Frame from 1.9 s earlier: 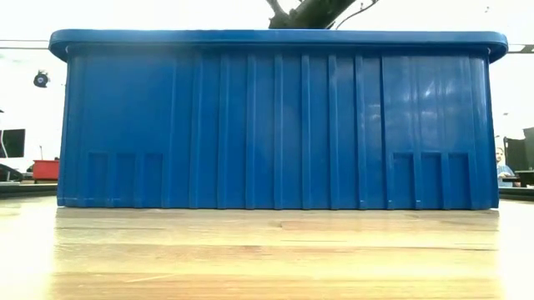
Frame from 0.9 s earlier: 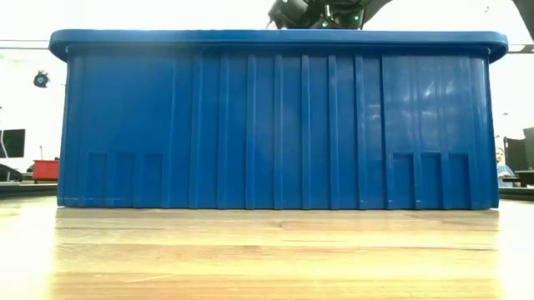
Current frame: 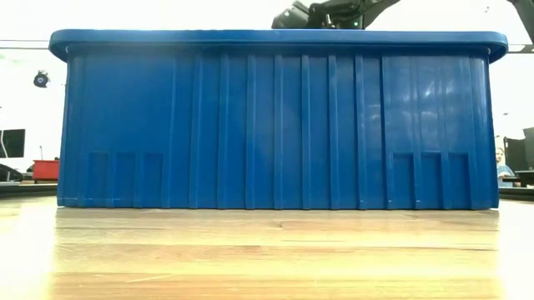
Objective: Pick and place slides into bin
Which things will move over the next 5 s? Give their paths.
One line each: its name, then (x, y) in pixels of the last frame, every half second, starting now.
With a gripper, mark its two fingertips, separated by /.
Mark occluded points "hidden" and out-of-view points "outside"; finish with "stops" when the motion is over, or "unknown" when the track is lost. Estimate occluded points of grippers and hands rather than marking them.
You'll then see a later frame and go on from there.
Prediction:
right gripper: (288, 137)/(313, 137) (288, 137)/(313, 137) (288, 137)/(313, 137) (289, 138)/(314, 138) (290, 138)/(315, 138) (291, 140)/(316, 140) (296, 144)/(317, 144) (301, 146)/(316, 146) (300, 138)/(313, 138) (288, 93)/(299, 95) (275, 46)/(284, 50)

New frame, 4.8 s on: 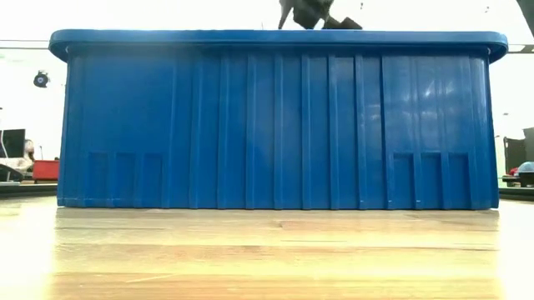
left gripper: outside outside outside (185, 10)/(161, 11) (203, 1)/(200, 1) (208, 1)/(204, 1) (213, 1)/(209, 1) (217, 3)/(213, 3) stops

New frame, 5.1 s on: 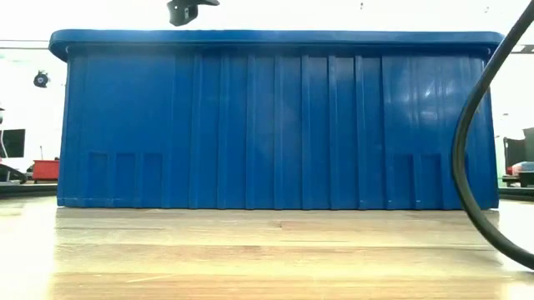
right gripper: outside outside outside outside outside outside outside outside (200, 54)/(213, 54) (200, 92)/(217, 92) (200, 109)/(217, 109)

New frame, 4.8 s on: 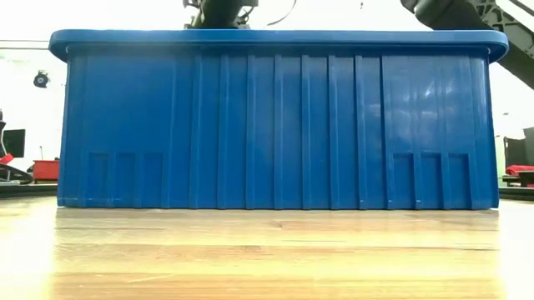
right gripper: (200, 104)/(217, 104) (200, 117)/(217, 117) (209, 133)/(225, 133) (215, 144)/(232, 144) (221, 154)/(238, 154) (224, 159)/(240, 159) (225, 164)/(242, 164) (225, 168)/(244, 168) (224, 169)/(248, 169) (219, 165)/(252, 165) (218, 158)/(255, 158)

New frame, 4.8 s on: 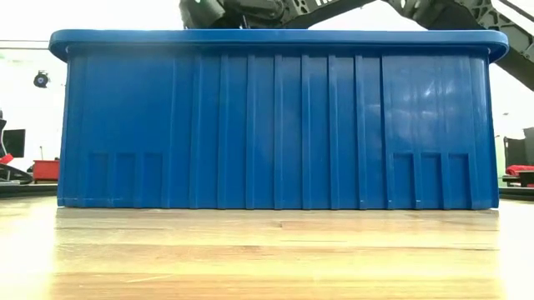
right gripper: (217, 163)/(255, 163) (219, 150)/(257, 150) (221, 137)/(259, 137) (219, 113)/(257, 113) (227, 82)/(261, 82) (251, 57)/(273, 55) (277, 45)/(283, 39) (309, 40)/(315, 35) outside outside (434, 23)/(451, 42)

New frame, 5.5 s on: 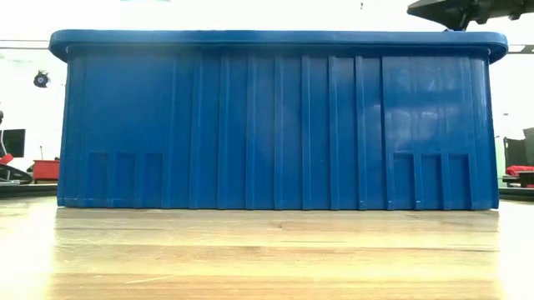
right gripper: (408, 11)/(455, 37) (419, 14)/(458, 41) (429, 18)/(459, 47) (432, 26)/(459, 58) (432, 20)/(459, 55) (432, 18)/(458, 57) (432, 20)/(455, 58) (431, 24)/(452, 57) (429, 25)/(451, 57) stops
left gripper: outside outside outside outside outside outside outside outside (126, 5)/(119, 26) (99, 16)/(93, 38) (91, 28)/(83, 46)

